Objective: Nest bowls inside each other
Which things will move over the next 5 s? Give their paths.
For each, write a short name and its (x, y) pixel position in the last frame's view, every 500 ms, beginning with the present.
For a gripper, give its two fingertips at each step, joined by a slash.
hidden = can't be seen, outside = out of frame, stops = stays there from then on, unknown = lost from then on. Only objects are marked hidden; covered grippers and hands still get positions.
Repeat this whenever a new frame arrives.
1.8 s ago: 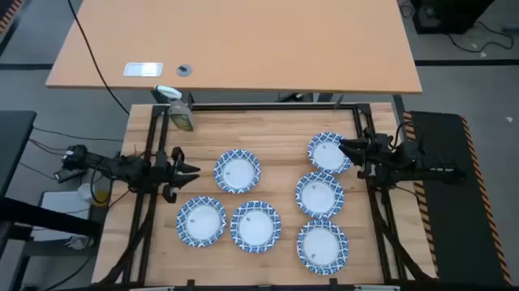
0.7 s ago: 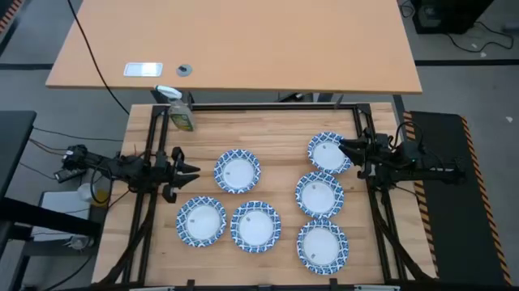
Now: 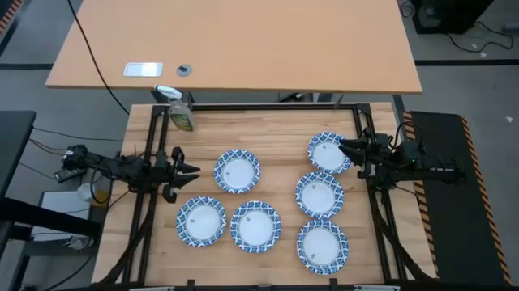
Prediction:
robot's left gripper: (200, 170)/(199, 176) (199, 169)/(198, 175) (197, 166)/(196, 172) (201, 163)/(200, 168) (211, 158)/(212, 163) (214, 164)/(216, 169) (214, 163)/(216, 170) (213, 147)/(215, 153) stops
robot's right gripper: (338, 146)/(339, 141) (338, 146)/(339, 141) (341, 143)/(342, 138) (335, 140)/(336, 135) (320, 135)/(323, 131) (294, 139)/(297, 132) (288, 127)/(292, 119) (309, 117)/(315, 110) (330, 137)/(334, 128) (330, 137)/(333, 128) (332, 142)/(334, 136)

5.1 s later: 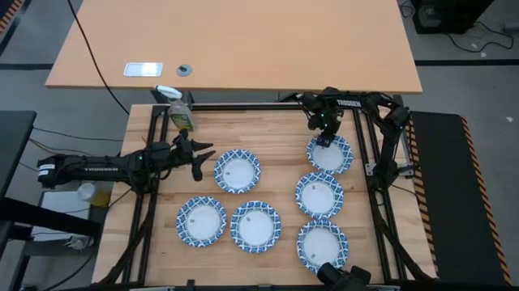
blue patterned paper bowl: (329, 154) (324, 153) (316, 153) (308, 152) (300, 152) (301, 151) (297, 151) (289, 154) (279, 165) (258, 176) (241, 168)
robot's right gripper: (331, 142)/(333, 137) (327, 140)/(328, 137) (307, 131)/(309, 128) (305, 131)/(306, 128) (304, 137)/(308, 128) (305, 140)/(307, 134) (305, 139)/(305, 137) (293, 142)/(294, 140) (287, 152)/(287, 150) (264, 166)/(264, 164) (251, 150)/(252, 149)

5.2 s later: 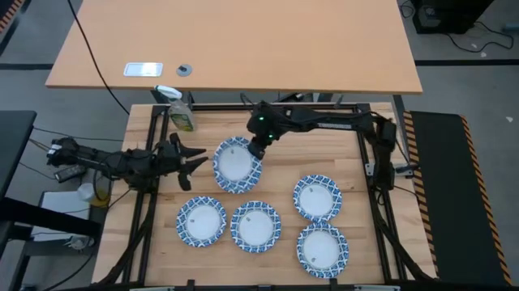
blue patterned paper bowl: (236, 161) (243, 170) (249, 177) stops
blue patterned paper bowl: (237, 171) (244, 175) (249, 178) stops
robot's left gripper: (206, 150)/(208, 157) (205, 156)/(207, 163) (207, 158)/(209, 165) (207, 160)/(209, 168) (209, 163)/(211, 171) stops
robot's right gripper: (248, 149)/(249, 147) (246, 151)/(247, 149) (246, 155)/(251, 146) (260, 142)/(266, 130) (263, 161)/(267, 149) (299, 166)/(300, 153) (317, 175)/(317, 163) (317, 178)/(317, 166) (316, 183)/(316, 172) (320, 185)/(319, 173) (319, 187)/(321, 175)

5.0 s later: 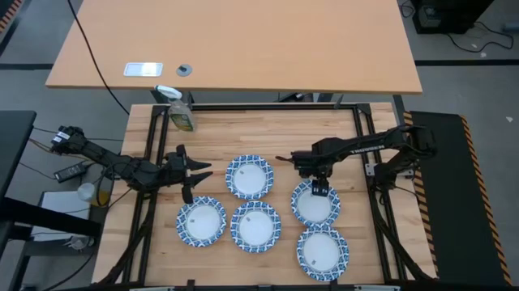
blue patterned paper bowl: (315, 203) (315, 199) (315, 196) (309, 193) (303, 191) (303, 191) (304, 189) (301, 185) (295, 179) (278, 175) (262, 171)
robot's right gripper: (319, 187)/(321, 175) (321, 189)/(323, 180) (319, 181)/(320, 177) (305, 167)/(306, 163) (303, 165)/(305, 162) (303, 171)/(306, 160) (308, 174)/(310, 165) (308, 170)/(308, 167) (301, 163)/(302, 161) (296, 160)/(297, 159) (274, 158)/(275, 157)

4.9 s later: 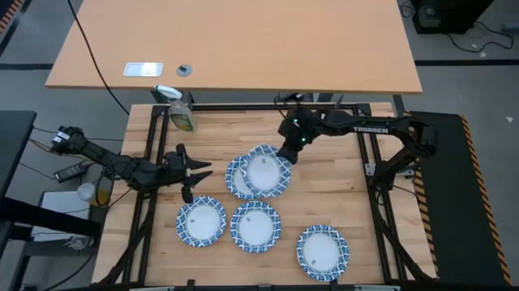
blue patterned paper bowl: (265, 171) (252, 171) (250, 176) stops
robot's left gripper: (211, 164)/(213, 171) (211, 161)/(213, 168) (211, 162)/(213, 169) (214, 174)/(215, 181) (221, 190)/(222, 197) stops
robot's right gripper: (277, 157)/(277, 156) (259, 156)/(260, 154) (269, 153)/(272, 144) (299, 203)/(303, 194) (317, 222)/(316, 210) (319, 229)/(319, 214) (322, 235)/(322, 218) (322, 229)/(322, 222) (319, 223)/(319, 217) (319, 227)/(318, 217) (318, 228)/(318, 216)

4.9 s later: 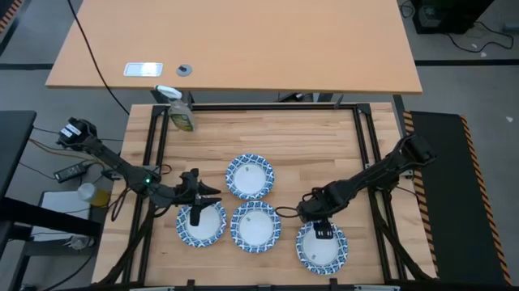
blue patterned paper bowl: (321, 247) (322, 246) (322, 245) (290, 223) (255, 193) (249, 183) (249, 179) stops
robot's right gripper: (318, 229)/(317, 215) (321, 226)/(320, 221) (321, 226)/(321, 223) (296, 207)/(295, 205) (263, 174)/(264, 172) (257, 162)/(259, 161) (258, 159)/(262, 153) (266, 189)/(268, 180) (274, 219)/(279, 211) (274, 220)/(278, 214) (277, 218)/(278, 216)

